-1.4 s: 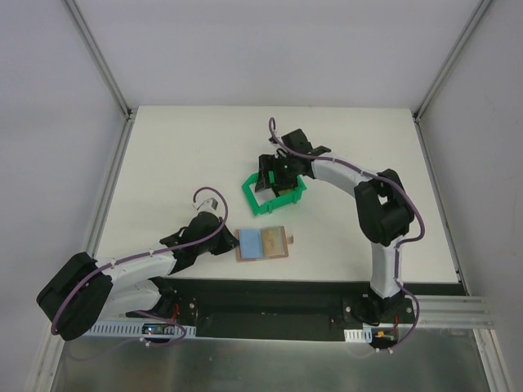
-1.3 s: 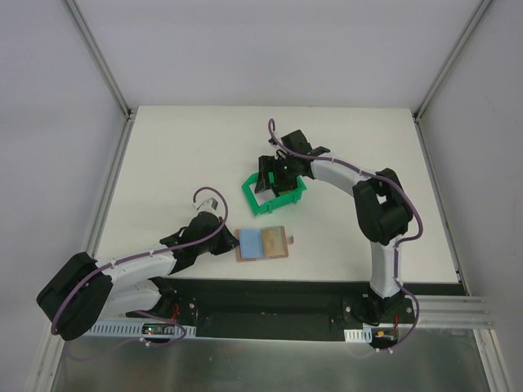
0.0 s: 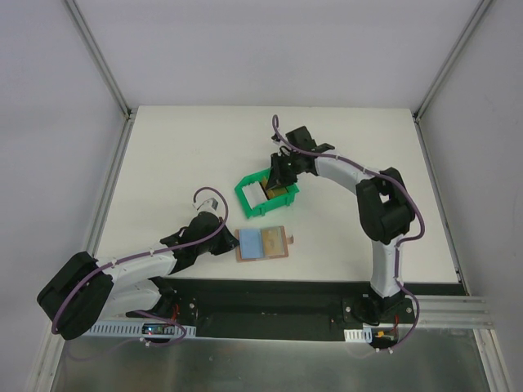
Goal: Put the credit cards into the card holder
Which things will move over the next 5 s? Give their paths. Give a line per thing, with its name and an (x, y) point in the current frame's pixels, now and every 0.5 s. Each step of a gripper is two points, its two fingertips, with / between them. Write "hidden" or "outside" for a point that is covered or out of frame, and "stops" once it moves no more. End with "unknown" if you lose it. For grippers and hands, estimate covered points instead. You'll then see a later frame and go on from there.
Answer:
gold card with black stripe: (274, 187) (274, 175) (273, 196) (269, 234) (270, 238) (271, 240) (268, 241) (266, 241) (267, 241) (262, 242) (258, 242)
robot's right gripper: (267, 188)/(268, 188) (274, 176)/(274, 176) (283, 197)/(283, 197) (271, 232)/(271, 232) (271, 238)/(271, 238) (269, 240)/(269, 240) (269, 240)/(269, 240) (262, 240)/(263, 241) (265, 236)/(273, 237) (256, 241)/(263, 241) (252, 240)/(260, 241)

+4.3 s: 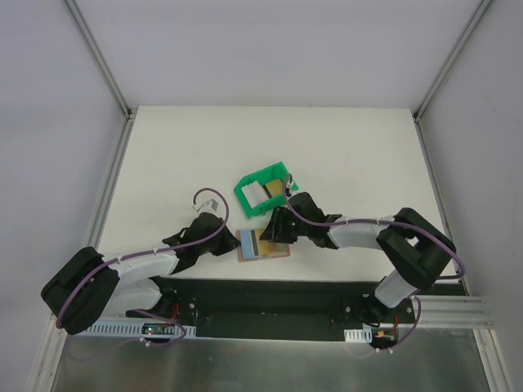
robot's right gripper: (261, 238)/(267, 239) (253, 240)/(260, 241) (252, 240)/(263, 240) (247, 243)/(265, 236) (247, 247)/(265, 239) (247, 246)/(266, 238) (255, 245)/(273, 236) (259, 241)/(277, 233) (263, 232)/(280, 226) (267, 232)/(280, 229) (266, 230)/(276, 230)

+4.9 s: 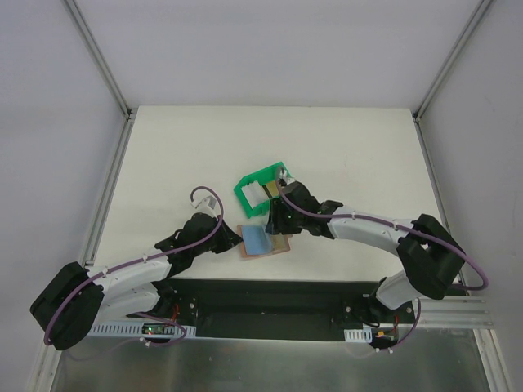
gold card with black stripe: hidden hidden hidden (262, 241) (260, 242) (258, 242) (258, 240) hidden hidden hidden (277, 244)
robot's left gripper: (241, 238)/(241, 238) (241, 238)/(241, 238) (241, 238)/(241, 238) (241, 239)/(241, 239) (240, 239)/(241, 239) (241, 239)/(241, 239) (245, 233)/(245, 233) (261, 231)/(261, 231) (248, 236)/(248, 236) (239, 245)/(239, 245) (240, 244)/(241, 244)
robot's right gripper: (267, 229)/(278, 229) (268, 229)/(276, 230) (266, 230)/(275, 233) (258, 232)/(269, 236) (256, 237)/(267, 240) (247, 237)/(258, 239) (265, 233)/(271, 234) (269, 240)/(272, 240) (285, 229)/(292, 230) (273, 235)/(281, 236) (252, 241)/(260, 242)

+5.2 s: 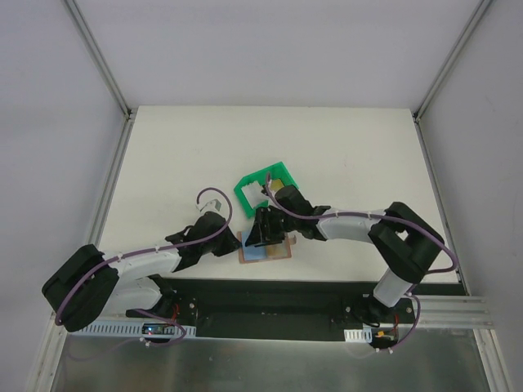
gold card with black stripe: (275, 189) hidden (275, 189) (275, 189) (274, 189) (273, 190) (272, 190) (268, 190) (265, 181) (274, 192) (275, 233)
robot's right gripper: (246, 244)/(254, 244) (252, 194)/(268, 193) (254, 192)/(271, 189) (250, 190)/(268, 187) (247, 194)/(264, 193) (250, 194)/(261, 193) (252, 193)/(259, 192) (254, 189)/(257, 189) (263, 183)/(263, 183) (281, 185)/(281, 185) (277, 232)/(277, 232)

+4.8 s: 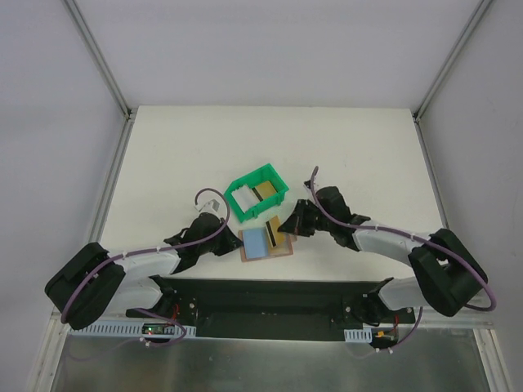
gold card with black stripe: (275, 232) (274, 237) (272, 241) (269, 240) (263, 241) (261, 241) (259, 241) (255, 243) (256, 243) (268, 243) (277, 245)
robot's left gripper: (242, 243)/(242, 243) (242, 243)/(242, 243) (242, 243)/(242, 243) (242, 243)/(242, 243) (242, 244)/(243, 244) (242, 243)/(242, 243) (242, 243)/(242, 243) (240, 244)/(240, 243) (240, 241)/(241, 241) (263, 233)/(263, 233) (244, 244)/(244, 244)
robot's right gripper: (279, 229)/(279, 229) (275, 234)/(275, 234) (273, 242)/(273, 242) (271, 238)/(271, 238) (264, 241)/(264, 241) (266, 237)/(274, 239) (256, 240)/(263, 240) (260, 240)/(268, 239) (270, 240)/(270, 240) (269, 239)/(269, 239) (287, 235)/(287, 235)

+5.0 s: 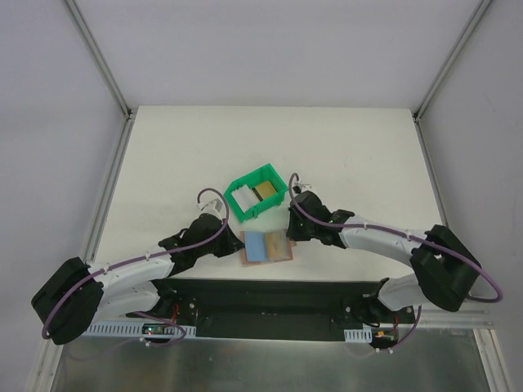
green plastic bin: (257, 194) (257, 194) (257, 194) (257, 194) (255, 194) (254, 195) (254, 195) (254, 196) (253, 197) (248, 199) (244, 199)
brown card holder with clear sleeves: (266, 247) (262, 245) (261, 239) stops
gold card with black stripe: (277, 245) (273, 243) (271, 236) stops
gold card with black stripe: (264, 191) (264, 191) (264, 191) (264, 191) (263, 192) (262, 193) (262, 193) (262, 193) (261, 194) (253, 194) (251, 192)
robot's right gripper: (288, 234)/(288, 234) (264, 212)/(274, 211) (247, 189)/(261, 188) (239, 193)/(254, 191) (244, 194)/(251, 194) (246, 192)/(250, 192) (247, 189)/(251, 189) (241, 190)/(255, 190) (243, 195)/(249, 195) (245, 193)/(246, 193) (250, 188)/(250, 188)

